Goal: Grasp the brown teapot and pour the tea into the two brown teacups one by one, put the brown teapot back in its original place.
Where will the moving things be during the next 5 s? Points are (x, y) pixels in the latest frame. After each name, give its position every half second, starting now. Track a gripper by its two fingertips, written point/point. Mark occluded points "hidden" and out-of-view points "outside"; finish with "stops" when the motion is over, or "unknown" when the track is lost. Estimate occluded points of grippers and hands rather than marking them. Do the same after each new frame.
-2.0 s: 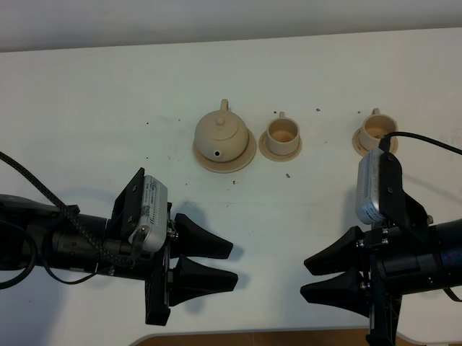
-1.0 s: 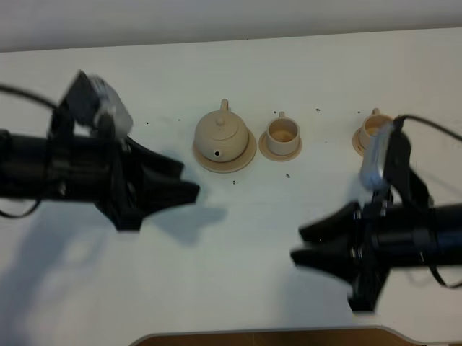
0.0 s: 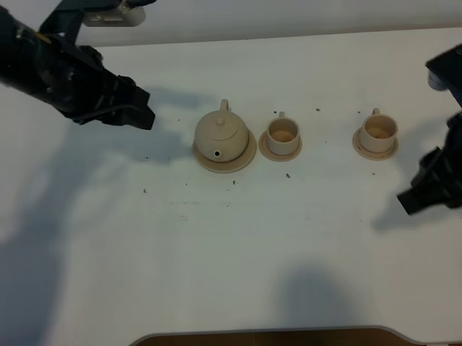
left gripper: (148, 99)/(153, 122) (159, 94)/(162, 118) (171, 90)/(172, 114) (176, 84)/(177, 108) (179, 72)/(179, 94) (194, 59)/(195, 80) (226, 62)/(222, 82) (221, 78)/(229, 90) (212, 94)/(233, 98) (201, 102)/(229, 101) (196, 106)/(224, 105)

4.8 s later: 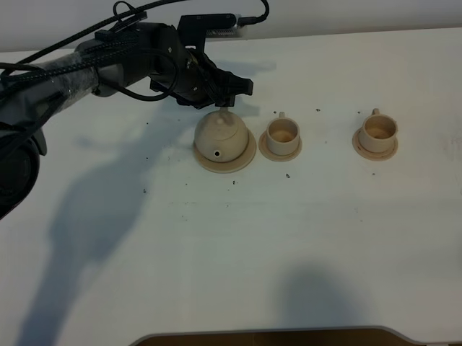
brown teapot: (221, 135) (219, 134) (215, 133) (209, 136) (204, 141) (203, 144) stops
large brown saucer: (224, 148) (223, 146) (219, 144) (213, 146) (207, 149) (205, 153) stops
left gripper: (199, 106)/(227, 105) (192, 106)/(220, 106) (180, 107)/(207, 107) (165, 113)/(191, 115) (151, 130)/(177, 131) (144, 143)/(171, 146) (138, 138)/(163, 147) (152, 145)/(173, 159) (150, 155)/(168, 170) (161, 147)/(178, 162) (162, 149)/(178, 164)

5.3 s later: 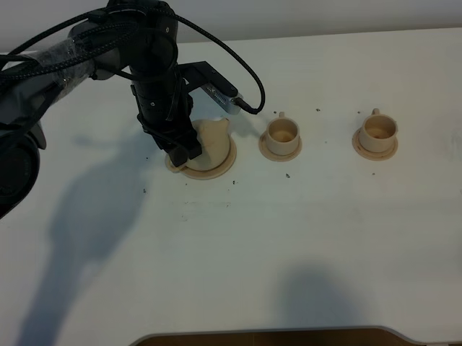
left gripper: (163, 150)/(178, 165) (166, 151)/(178, 163) (168, 152)/(178, 162) (169, 152)/(178, 161) (170, 153)/(177, 159) (171, 154)/(177, 160) (170, 157)/(178, 165) (169, 159)/(179, 168) (168, 158)/(177, 167) (169, 155)/(177, 162) (171, 152)/(177, 157)

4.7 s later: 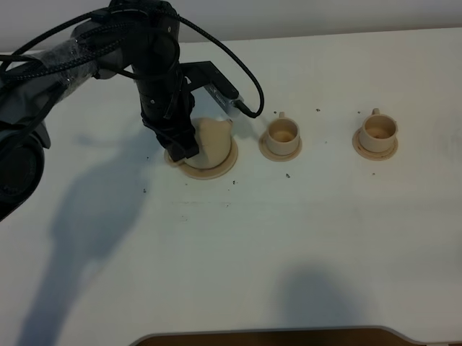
brown teapot: (205, 143) (206, 142) (208, 142) (210, 141) (217, 125) (251, 99) (311, 92) (334, 86) (338, 91) (337, 94) (335, 95)
left gripper: (170, 154)/(177, 160) (172, 151)/(177, 156) (173, 151)/(179, 156) (175, 149)/(180, 153) (181, 134)/(187, 139) (214, 113)/(220, 118) (273, 105)/(279, 111) (295, 96)/(299, 102) (297, 96)/(301, 103) (296, 96)/(299, 102) (295, 93)/(297, 101)

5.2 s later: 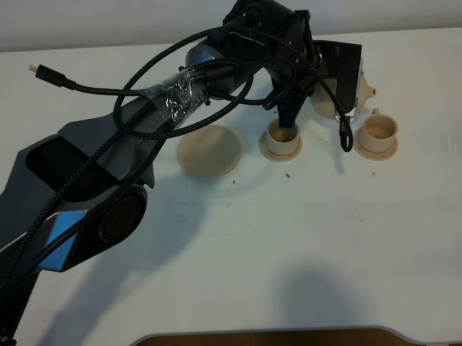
brown teapot: (338, 92) (343, 92) (343, 95) (345, 93) (350, 93) (353, 92) (360, 88) (363, 88) (367, 84) (370, 81) (373, 79)
left gripper: (297, 89)/(300, 97) (305, 83)/(305, 90) (309, 79)/(308, 87) (313, 75)/(312, 82) (320, 72)/(318, 79) (325, 68)/(322, 75) (334, 63)/(331, 70) (339, 61)/(336, 67) (346, 55)/(342, 61) (351, 51)/(347, 57) (355, 48)/(351, 54)

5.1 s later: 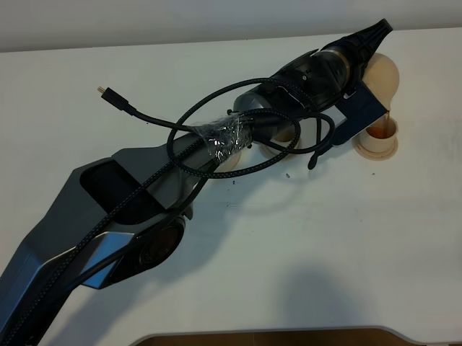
brown teapot: (373, 79) (375, 77) (380, 73) (379, 71) (379, 70) (380, 68) (375, 64) (368, 60) (362, 56) (341, 92) (346, 115)
left gripper: (356, 48)/(352, 53) (358, 46)/(354, 52) (365, 41)/(361, 47) (365, 39)/(361, 45) (366, 37)/(363, 43) (368, 34)/(365, 40) (356, 38)/(354, 44) (341, 43)/(340, 49) (325, 48)/(325, 55) (301, 104)/(306, 111) (307, 129)/(313, 135)

